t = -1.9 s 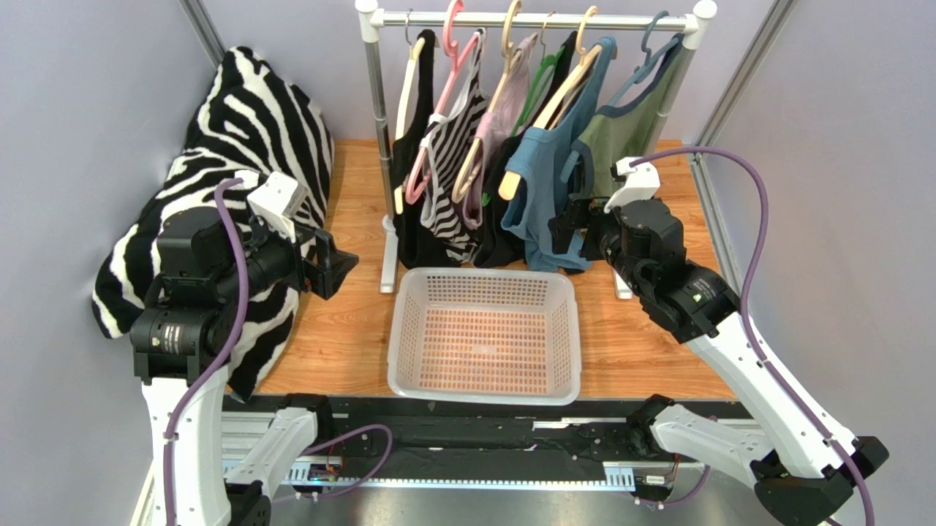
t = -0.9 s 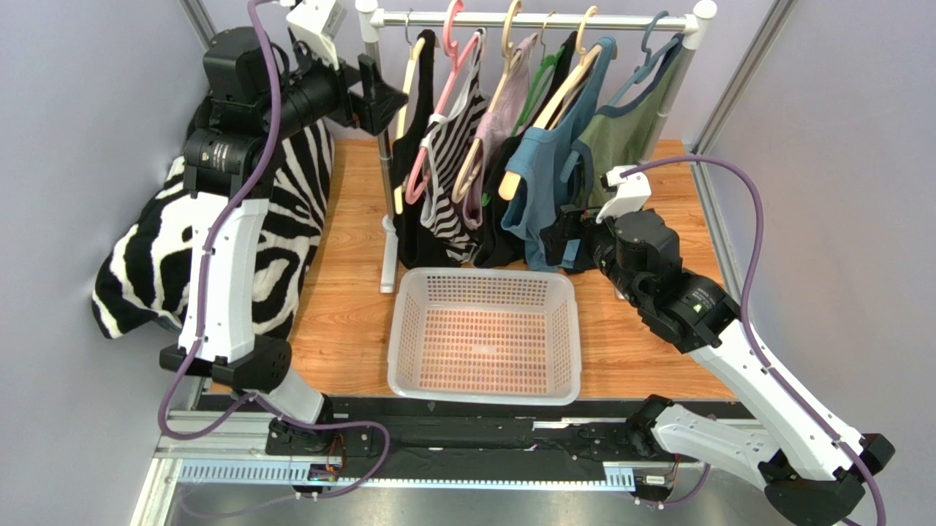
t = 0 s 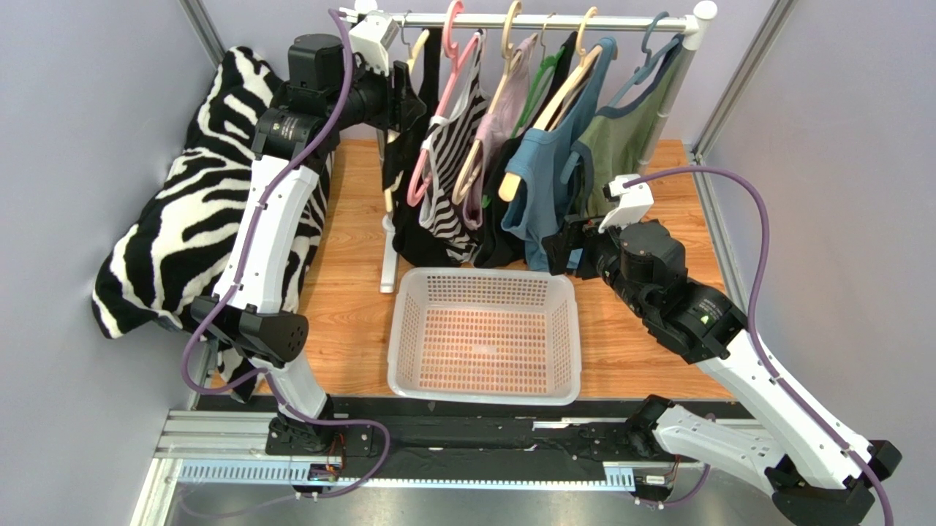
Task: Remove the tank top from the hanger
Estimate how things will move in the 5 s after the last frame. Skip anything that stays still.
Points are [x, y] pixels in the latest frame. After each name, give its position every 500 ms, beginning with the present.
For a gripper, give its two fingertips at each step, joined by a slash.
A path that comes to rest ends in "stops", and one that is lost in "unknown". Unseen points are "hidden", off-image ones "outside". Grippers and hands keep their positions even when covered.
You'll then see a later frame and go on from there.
black tank top: [418, 168] [415, 165] [407, 155] [388, 175] [355, 177] [325, 181] [348, 215] [412, 216] [450, 231] [450, 290] [450, 299]
cream hanger with metal hook: [405, 105] [399, 99] [386, 94] [365, 115] [303, 125] [244, 127] [242, 124] [323, 92] [442, 132] [450, 228] [450, 237]
robot's left gripper: [403, 100]/[424, 107] [414, 104]/[418, 106] [396, 90]/[401, 92] [369, 141]/[374, 143] [334, 187]/[339, 191] [232, 181]/[241, 188] [230, 194]/[238, 205] [310, 144]/[315, 153] [414, 189]/[416, 195] [413, 262]/[414, 268] [429, 257]/[430, 263]
robot's right gripper: [544, 240]/[584, 235] [545, 241]/[581, 236] [544, 242]/[576, 237] [544, 242]/[575, 238] [548, 239]/[579, 235] [551, 242]/[582, 238] [557, 243]/[587, 239] [565, 242]/[595, 238] [568, 241]/[599, 237] [555, 245]/[592, 232] [538, 249]/[563, 231]

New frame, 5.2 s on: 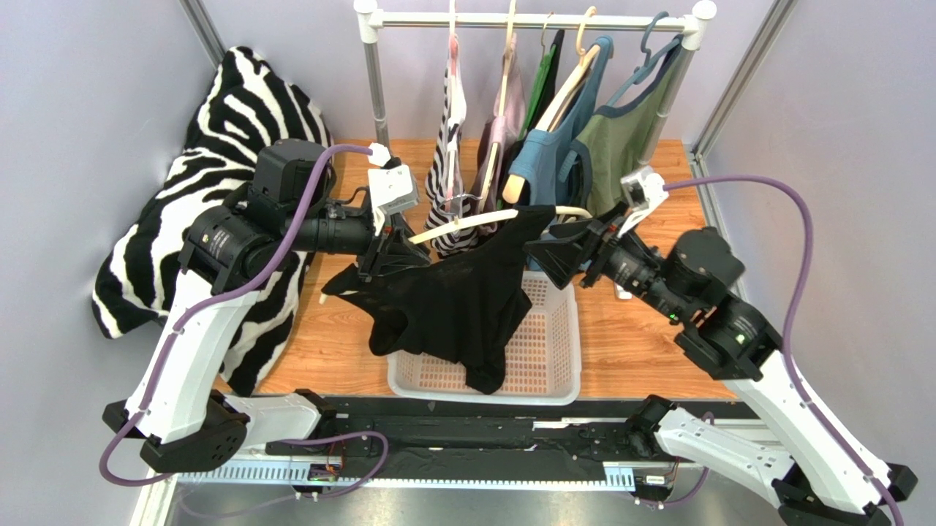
black tank top: [450, 302] [450, 302] [453, 301] [458, 299] [468, 294] [469, 296] [469, 301] [453, 314] [435, 328] stops
cream hanger with metal hook: [450, 241] [450, 241] [448, 243] [445, 244] [440, 248] [438, 241] [451, 236] [464, 227] [468, 242] [467, 263] [477, 265]
robot's left gripper: [429, 256]/[430, 261] [428, 256]/[429, 262] [425, 257]/[426, 263] [420, 259]/[421, 265] [408, 266]/[409, 273] [407, 257]/[409, 264] [410, 254]/[411, 261] [426, 247]/[427, 253] [438, 243]/[439, 249] [464, 267]/[463, 273] [467, 271]/[466, 277]
robot's right gripper: [525, 245]/[548, 230] [523, 234]/[527, 232] [545, 230]/[545, 230] [567, 227]/[567, 227] [605, 217]/[605, 217] [600, 227]/[600, 227] [626, 240]/[626, 240] [580, 257]/[598, 252] [554, 284]/[576, 260] [563, 265]/[578, 237] [528, 283]/[538, 258]

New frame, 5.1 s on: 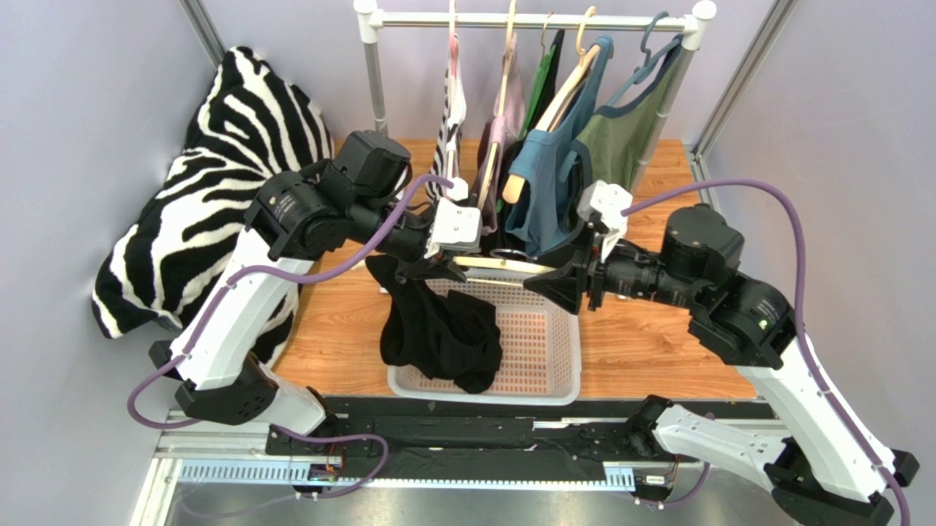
black tank top: [436, 332] [436, 333] [440, 324] [445, 323] stops
cream hanger with metal hook: [480, 266] [493, 292] [524, 288] [533, 289] [538, 284] [534, 284] [535, 284] [538, 285] stops
robot's left gripper: [466, 273]/[465, 279] [460, 255]/[454, 298] [391, 214]/[404, 266] [416, 235]/[419, 244] [422, 235]/[438, 285] [455, 256]/[460, 270] [447, 237]/[447, 237] [430, 218]/[436, 230] [446, 248]/[453, 264] [457, 249]/[457, 249] [443, 234]/[443, 234]
robot's right gripper: [523, 282]/[531, 263] [524, 284]/[525, 280] [547, 283]/[549, 280] [559, 288]/[561, 285] [567, 285]/[569, 282] [558, 288]/[560, 285] [560, 285]/[562, 282] [565, 289]/[567, 286] [564, 289]/[565, 286] [562, 293]/[564, 291] [569, 295]/[571, 292]

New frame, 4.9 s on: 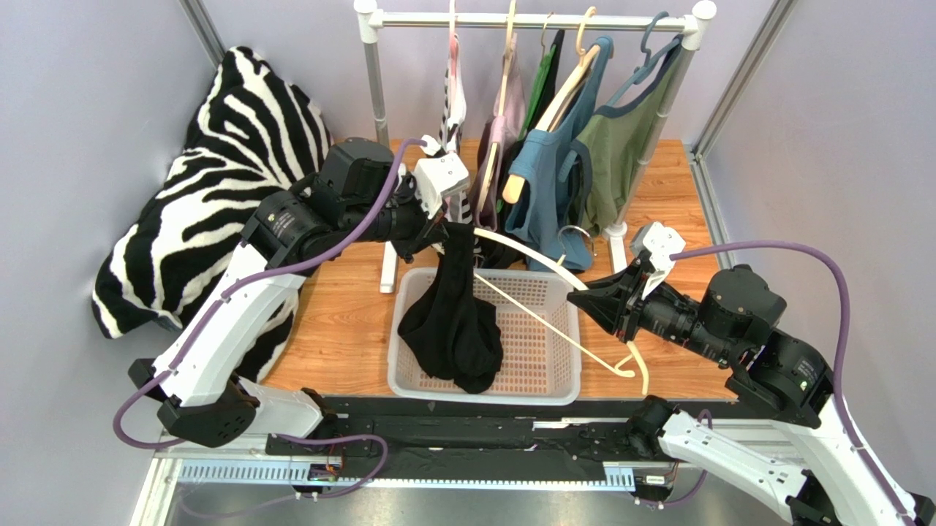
black tank top: [450, 320] [450, 320] [450, 320] [453, 319] [454, 316] [453, 308] [459, 313] [467, 338] stops
cream hanger with metal hook: [541, 289] [543, 293] [545, 286] [548, 288] [553, 298] [574, 304] [606, 281] [590, 272] [528, 312] [513, 317] [513, 306]
robot's left gripper: [445, 235]/[445, 235] [438, 273]/[448, 295] [441, 274]/[457, 302] [450, 271]/[450, 271] [436, 271]/[436, 271] [410, 243]/[410, 243] [433, 238]/[434, 240] [421, 230]/[434, 281] [419, 256]/[414, 317] [442, 277]/[434, 314] [450, 297]/[450, 298]
robot's right gripper: [568, 294]/[570, 291] [569, 296]/[571, 294] [568, 292]/[570, 289] [570, 292]/[572, 289] [571, 293]/[573, 290] [587, 319]/[589, 316] [659, 291]/[662, 288] [625, 278]/[628, 275] [556, 319]/[557, 315] [544, 320]/[544, 316] [545, 308]/[546, 304]

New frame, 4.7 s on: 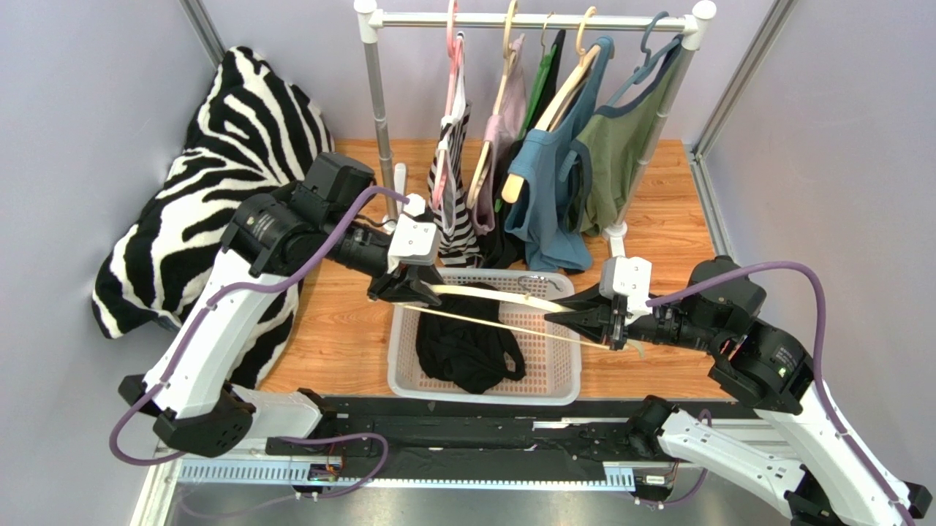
cream hanger with metal hook: [513, 310] [513, 303] [447, 301] [355, 273] [331, 184] [340, 172] [361, 139] [374, 109] [385, 97] [392, 99] [393, 101]
robot's left gripper: [444, 288]/[440, 304] [447, 291]/[446, 296] [370, 310]/[370, 317] [279, 319]/[283, 325] [302, 230]/[307, 233] [302, 222]/[307, 225] [337, 176]/[342, 178] [354, 137]/[359, 138] [372, 123]/[376, 124] [370, 129]/[379, 131] [345, 146]/[387, 159]
robot's right gripper: [544, 314]/[544, 310] [547, 305]/[547, 301] [569, 284]/[594, 239] [567, 244]/[599, 207] [568, 249]/[597, 217] [560, 255]/[585, 225] [560, 253]/[580, 229] [562, 258]/[581, 236] [550, 265]/[566, 246] [513, 198]/[531, 187] [436, 108]/[487, 97]

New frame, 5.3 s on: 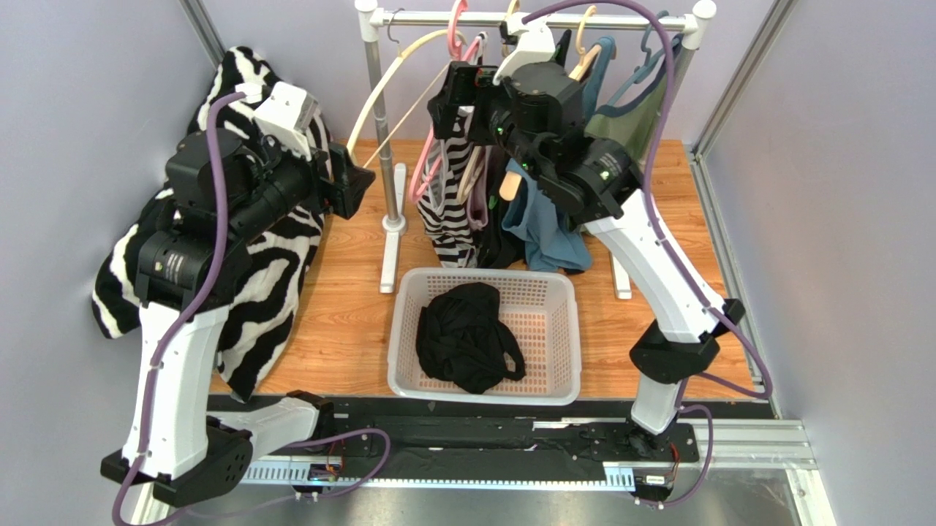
pink hanger: [446, 107] [446, 107] [455, 108] [461, 108] [477, 111] [492, 112] [496, 109] [503, 108] [509, 106] [507, 95] [500, 79]
zebra-striped tank top: [452, 167] [452, 167] [454, 170] [456, 172] [468, 172] [477, 172] [476, 172] [475, 172] [474, 171] [476, 163] [474, 149]
mauve top on wooden hanger: [496, 126] [496, 127] [497, 132] [502, 134] [520, 131] [531, 132] stops
robot's left gripper: [328, 155]/[373, 173] [330, 166]/[374, 186] [326, 167]/[371, 187] [325, 172]/[370, 192] [325, 178]/[370, 197] stops
robot's right gripper: [432, 103]/[485, 103] [420, 115]/[475, 118] [451, 131]/[505, 132] [455, 116]/[508, 119] [461, 125]/[481, 125] [472, 128]/[493, 126] [467, 156]/[514, 153] [476, 159]/[526, 157] [510, 153]/[525, 152] [521, 153]/[522, 153] [515, 132]/[516, 132]

